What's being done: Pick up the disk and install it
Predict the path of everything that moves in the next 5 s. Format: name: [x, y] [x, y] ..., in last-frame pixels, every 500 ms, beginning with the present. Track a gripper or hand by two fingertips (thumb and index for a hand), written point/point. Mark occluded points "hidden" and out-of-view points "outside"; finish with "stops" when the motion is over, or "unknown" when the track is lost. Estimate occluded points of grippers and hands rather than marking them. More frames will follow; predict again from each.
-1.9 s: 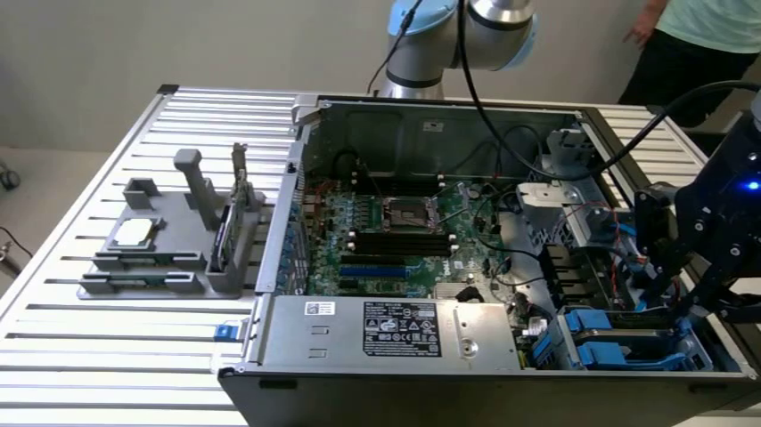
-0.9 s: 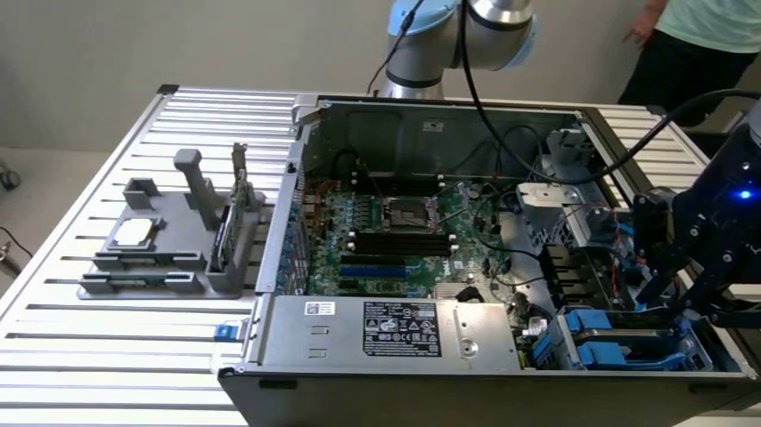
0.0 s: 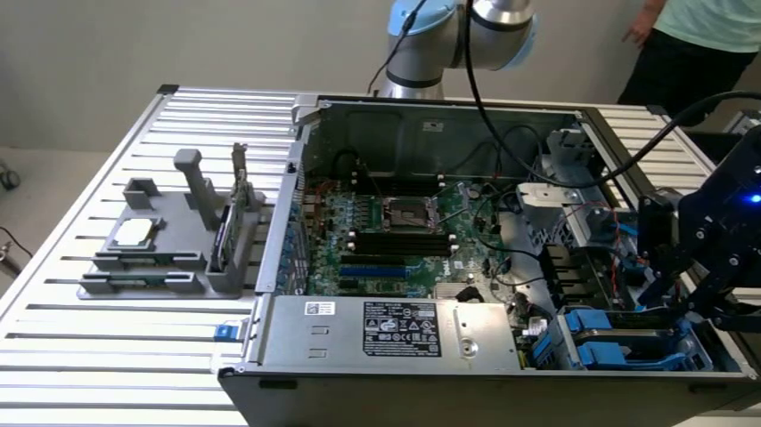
black robot gripper: [641, 301]/[666, 319] [644, 304]/[667, 321] [646, 305]/[668, 322] [645, 305]/[667, 323] [644, 305]/[666, 323] [644, 305]/[666, 323] [646, 307]/[661, 319] [647, 307]/[658, 316] [646, 307]/[656, 314] [645, 306]/[654, 313] [640, 305]/[650, 313]

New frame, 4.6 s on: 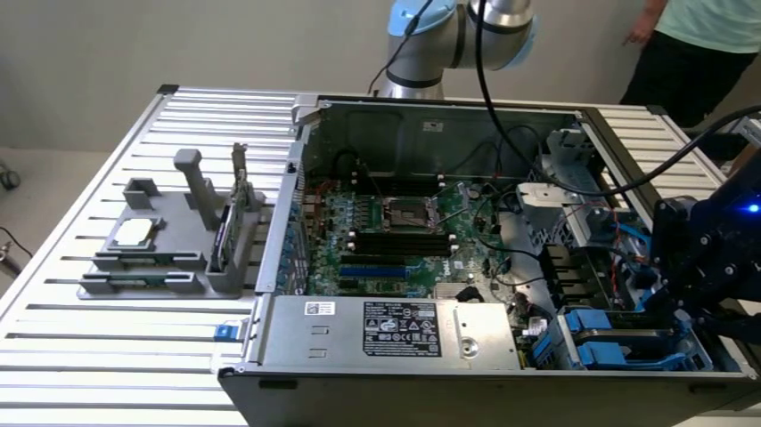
black robot gripper: [644, 306]/[654, 313] [639, 305]/[649, 313] [634, 304]/[643, 312] [629, 303]/[638, 311] stops
human hand: [644, 47]/[623, 44] [651, 49]/[629, 50] [658, 51]/[634, 56] [664, 53]/[640, 62] [671, 55]/[646, 68] stops

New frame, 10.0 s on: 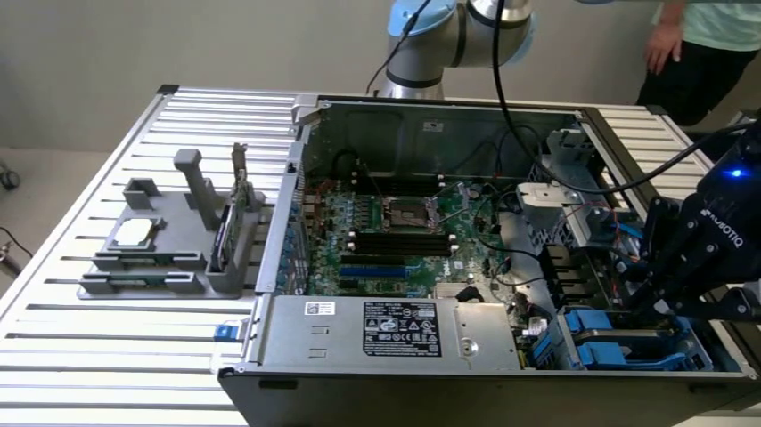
black robot gripper: [628, 306]/[636, 314] [631, 304]/[639, 312] [633, 302]/[643, 310] [645, 293]/[655, 301] [653, 285]/[664, 292] [652, 279]/[663, 286] [646, 277]/[656, 284] [638, 277]/[649, 283] [631, 276]/[641, 282] stops

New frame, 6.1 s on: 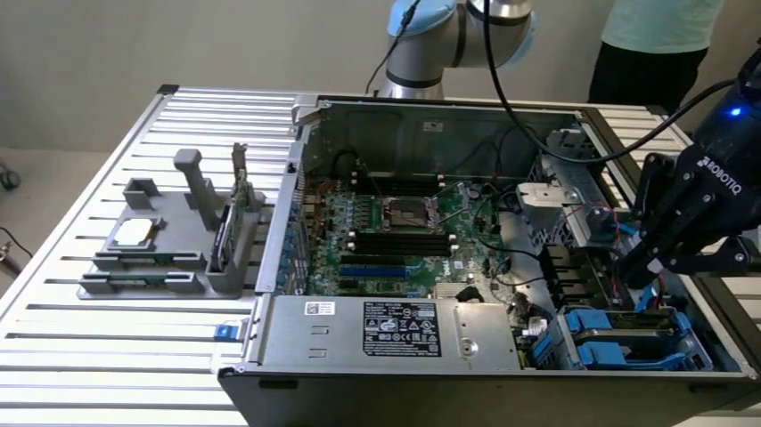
black robot gripper: [622, 279]/[633, 285] [620, 283]/[630, 289] [618, 287]/[628, 293] [616, 292]/[627, 298] [617, 300]/[628, 306] [619, 305]/[630, 311] stops

